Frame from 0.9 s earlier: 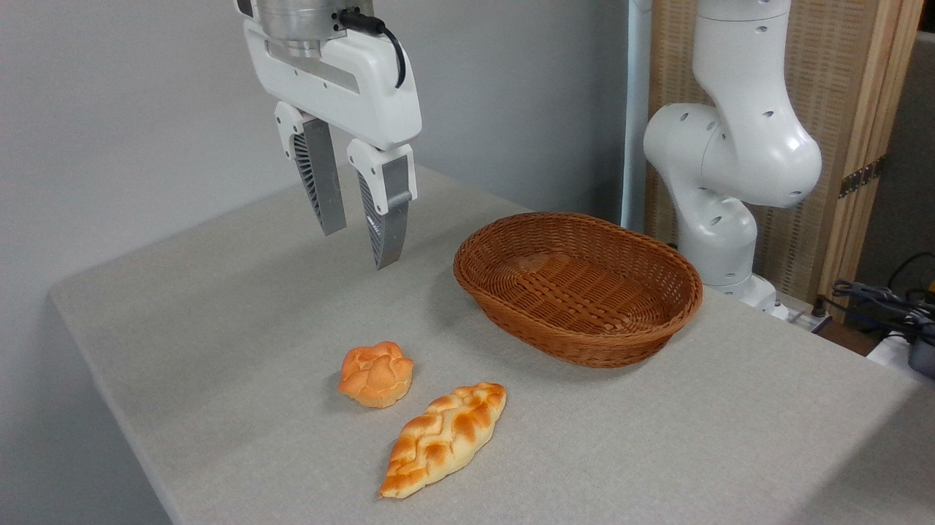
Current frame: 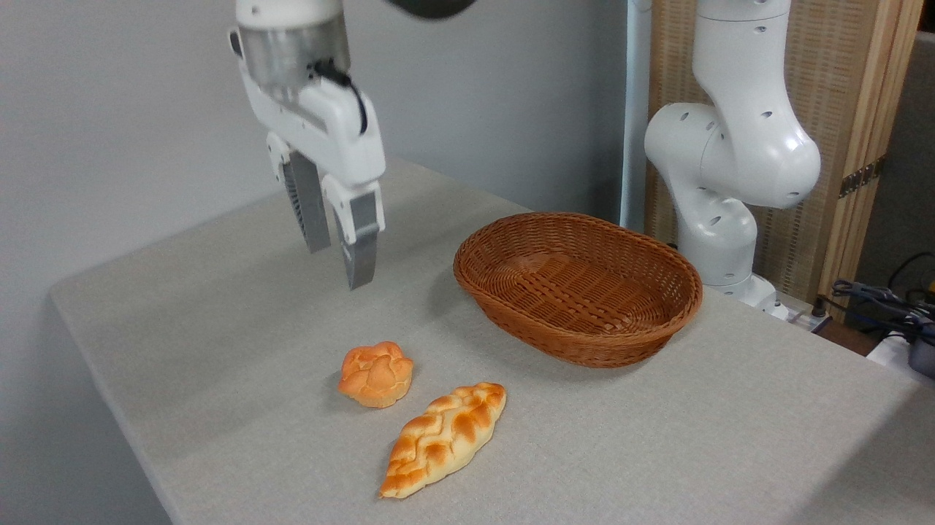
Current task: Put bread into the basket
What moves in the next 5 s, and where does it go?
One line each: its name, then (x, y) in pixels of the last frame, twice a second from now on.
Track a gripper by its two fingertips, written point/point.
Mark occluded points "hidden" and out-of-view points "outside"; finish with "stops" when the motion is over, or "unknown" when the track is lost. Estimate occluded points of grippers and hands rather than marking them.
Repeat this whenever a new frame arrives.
round bread roll: (377, 373) (377, 373) (374, 370) (375, 373) (381, 351) (410, 316) (466, 282) (523, 248) (528, 262) (530, 270) (530, 270)
robot gripper: (318, 248)/(361, 284) (349, 319)/(387, 354) (364, 359)/(396, 388) (367, 364)/(393, 389) (372, 342)/(393, 363) (400, 306)/(417, 324) (462, 277)/(473, 291) (523, 248)/(529, 258) (481, 224)/(493, 245) (409, 205)/(434, 238) (339, 203)/(380, 242)

